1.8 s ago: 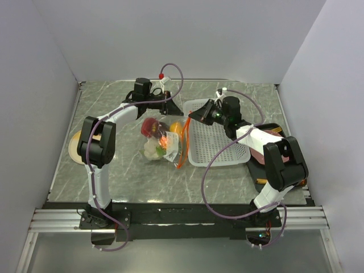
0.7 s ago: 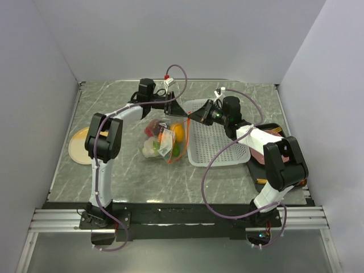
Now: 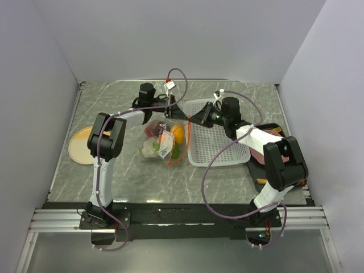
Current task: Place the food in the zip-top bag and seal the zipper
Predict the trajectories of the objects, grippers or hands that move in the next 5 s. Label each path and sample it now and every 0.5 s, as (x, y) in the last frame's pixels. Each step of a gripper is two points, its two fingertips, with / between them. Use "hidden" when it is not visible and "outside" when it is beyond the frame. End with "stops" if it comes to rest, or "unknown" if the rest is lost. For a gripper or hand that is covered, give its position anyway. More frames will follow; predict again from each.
clear zip-top bag of food with orange zipper: (165, 140) (164, 139) (164, 137) (162, 136) (161, 134) (159, 133) (159, 132) (158, 132) (159, 135) (162, 139) (163, 140)
robot's left gripper: (188, 119)/(188, 119) (188, 116)/(188, 116) (184, 110)/(184, 110) (180, 106)/(180, 106) (176, 104)/(176, 104) (173, 101)/(173, 101) (173, 101)/(173, 101) (171, 100)/(171, 100) (168, 103)/(168, 103) (159, 105)/(169, 103) (137, 100)/(153, 97)
robot's right gripper: (190, 119)/(190, 119) (190, 119)/(190, 119) (184, 122)/(184, 122) (178, 127)/(178, 127) (176, 135)/(176, 135) (175, 141)/(175, 141) (173, 148)/(173, 148) (172, 156)/(172, 156) (173, 158)/(179, 158) (190, 132)/(203, 134) (223, 118)/(239, 123)

